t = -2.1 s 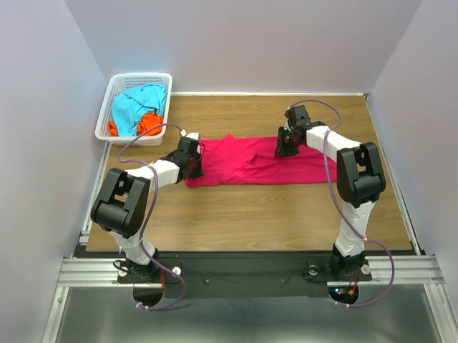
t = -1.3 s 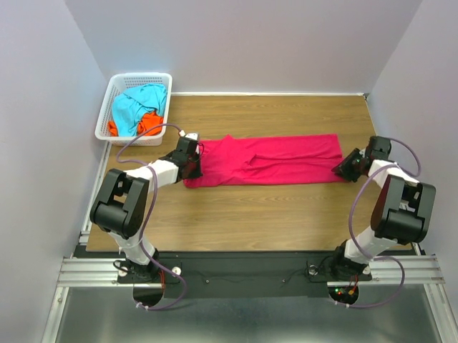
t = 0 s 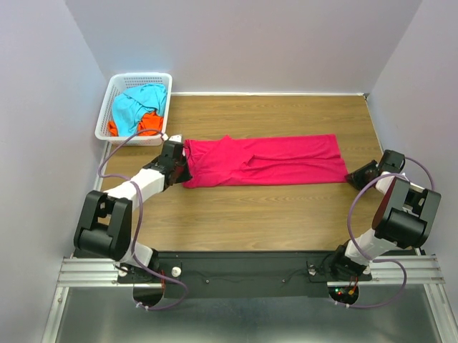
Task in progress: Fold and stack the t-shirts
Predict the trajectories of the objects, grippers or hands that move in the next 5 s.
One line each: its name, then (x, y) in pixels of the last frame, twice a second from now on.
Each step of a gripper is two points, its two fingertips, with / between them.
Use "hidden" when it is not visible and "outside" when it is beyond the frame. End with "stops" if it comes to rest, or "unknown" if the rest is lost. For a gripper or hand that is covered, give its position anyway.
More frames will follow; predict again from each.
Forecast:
pink t-shirt: (263, 161) (262, 161) (259, 161) (259, 161) (260, 162) (260, 171) (255, 187) (252, 185) (252, 185) (252, 185) (251, 171)
robot's left gripper: (188, 176)/(188, 176) (181, 175)/(181, 175) (174, 162)/(188, 159) (197, 147)/(211, 146) (204, 153)/(218, 152) (209, 144)/(223, 144) (215, 132)/(228, 133) (197, 102)/(218, 102) (179, 164)/(200, 160) (181, 168)/(201, 165) (185, 168)/(205, 166)
robot's right gripper: (347, 176)/(348, 179) (347, 179)/(348, 181) (344, 185)/(345, 188) (325, 162)/(328, 164) (298, 177)/(301, 178) (284, 193)/(288, 193) (232, 219)/(236, 218) (258, 180)/(266, 179) (244, 150)/(252, 149) (222, 142)/(229, 140) (241, 123)/(248, 123)

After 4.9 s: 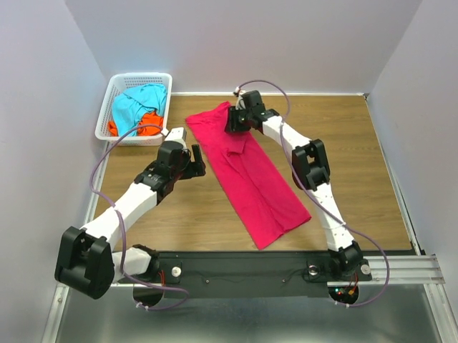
pink t-shirt: (248, 175) (267, 156) (267, 156) (267, 156) (267, 156) (267, 156) (267, 156) (266, 162) (266, 160) (267, 151) (266, 143)
robot's left gripper: (184, 167)/(204, 165) (202, 168)/(221, 169) (222, 185)/(239, 188) (228, 203)/(244, 206) (232, 207)/(245, 210) (236, 210)/(246, 212) (237, 212)/(244, 214) (236, 217)/(236, 217) (233, 222)/(233, 222) (234, 175)/(234, 175) (236, 151)/(236, 151)
robot's right gripper: (228, 130)/(234, 129) (269, 115)/(276, 117) (286, 144)/(295, 147) (297, 205)/(306, 208) (291, 214)/(299, 218) (290, 215)/(299, 218) (290, 217)/(297, 220) (298, 224)/(298, 224) (300, 218)/(300, 218) (295, 183)/(295, 183) (297, 158)/(297, 158)

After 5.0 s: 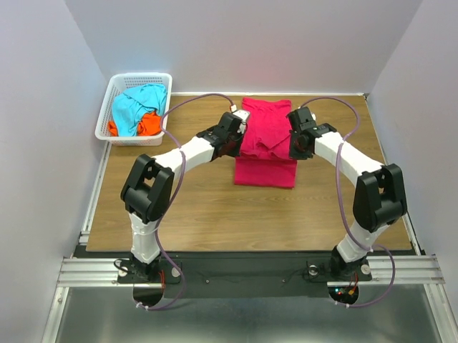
pink t-shirt: (266, 143) (266, 142) (266, 141) (266, 141) (266, 141) (266, 141) (268, 142) (260, 150) stops
robot's left gripper: (236, 150)/(236, 150) (237, 148)/(237, 148) (238, 145)/(238, 145) (228, 141)/(240, 145) (248, 153)/(255, 156) (247, 178)/(249, 179) (249, 180)/(251, 181) (235, 186)/(245, 187) (237, 174)/(241, 175) (233, 184)/(233, 184) (234, 185)/(234, 185)
robot's right gripper: (297, 157)/(297, 157) (296, 156)/(296, 156) (295, 156)/(295, 156) (292, 149)/(296, 149) (285, 158)/(287, 158) (282, 163)/(284, 163) (280, 144)/(282, 144) (283, 138)/(286, 138) (272, 154)/(277, 154) (244, 172)/(245, 172) (241, 161)/(242, 161)

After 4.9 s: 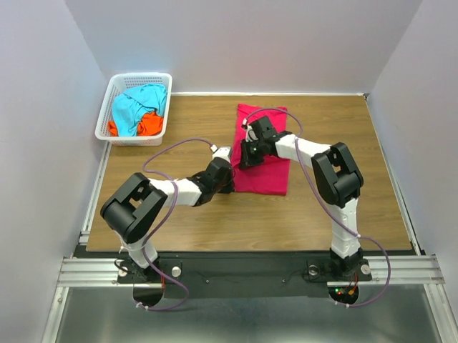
pink t-shirt: (260, 150) (259, 152) (258, 153) (258, 153) (258, 155) (258, 156) (258, 156) (258, 156) (258, 156) (256, 155) (256, 171)
robot's left gripper: (234, 184)/(234, 184) (232, 187)/(232, 187) (226, 179)/(233, 180) (234, 185)/(235, 185) (233, 190)/(234, 190) (232, 190)/(233, 190) (232, 190)/(232, 190) (226, 192)/(228, 192) (238, 157)/(241, 158) (231, 160)/(233, 160) (223, 183)/(225, 182)
robot's right gripper: (241, 167)/(242, 166) (250, 130)/(253, 130) (255, 159)/(259, 159) (247, 183)/(248, 183) (252, 198)/(252, 198) (268, 192)/(268, 192) (276, 199)/(276, 199) (282, 191)/(282, 191) (277, 155)/(277, 155) (275, 163)/(275, 163) (278, 178)/(278, 178)

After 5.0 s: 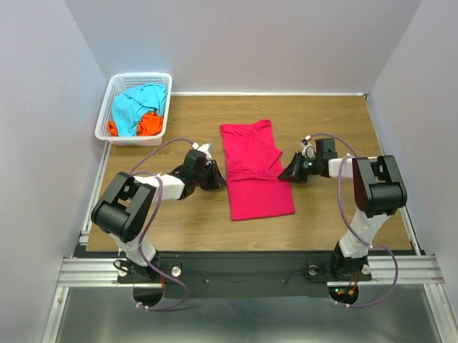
pink t-shirt: (256, 171) (256, 171) (256, 171) (256, 171) (256, 171) (256, 171) (256, 171) (256, 171) (254, 175) (250, 181) (248, 169)
robot's left gripper: (223, 183)/(225, 182) (216, 181)/(233, 181) (225, 217)/(239, 217) (231, 217)/(241, 217) (234, 216)/(239, 216) (236, 216)/(237, 216) (237, 216)/(237, 216) (237, 216)/(237, 216) (236, 222)/(237, 222) (240, 221)/(240, 221) (228, 184)/(228, 184)
robot's right gripper: (278, 178)/(278, 178) (289, 167)/(297, 170) (294, 203)/(305, 206) (292, 206)/(302, 207) (289, 209)/(297, 210) (288, 212)/(296, 213) (289, 211)/(296, 212) (290, 211)/(291, 211) (291, 211)/(291, 211) (297, 200)/(297, 200) (283, 159)/(283, 159)

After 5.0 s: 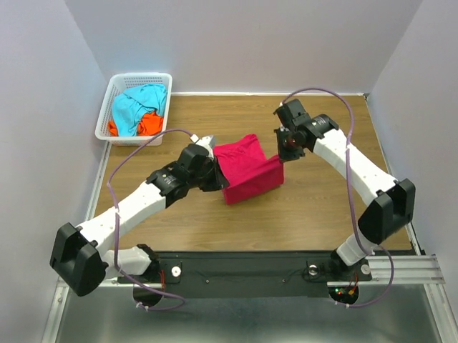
pink t-shirt: (248, 169) (245, 166) (245, 165) (244, 162) (243, 161) (242, 160) (242, 160) (242, 160) (243, 157) stops
robot's left gripper: (228, 184)/(228, 184) (218, 171)/(218, 171) (216, 159)/(216, 159) (214, 156)/(214, 156) (213, 150)/(214, 150) (201, 143)/(218, 141) (202, 152)/(217, 152) (213, 148)/(219, 149) (211, 142)/(218, 142) (210, 132)/(219, 132) (232, 171)/(238, 171)
robot's right gripper: (283, 159)/(283, 159) (272, 144)/(272, 144) (265, 138)/(265, 138) (263, 139)/(263, 139) (262, 142)/(263, 142) (262, 134)/(269, 134) (261, 141)/(267, 141) (248, 140)/(249, 140) (253, 135)/(254, 135) (256, 134)/(258, 135) (259, 164)/(261, 165)

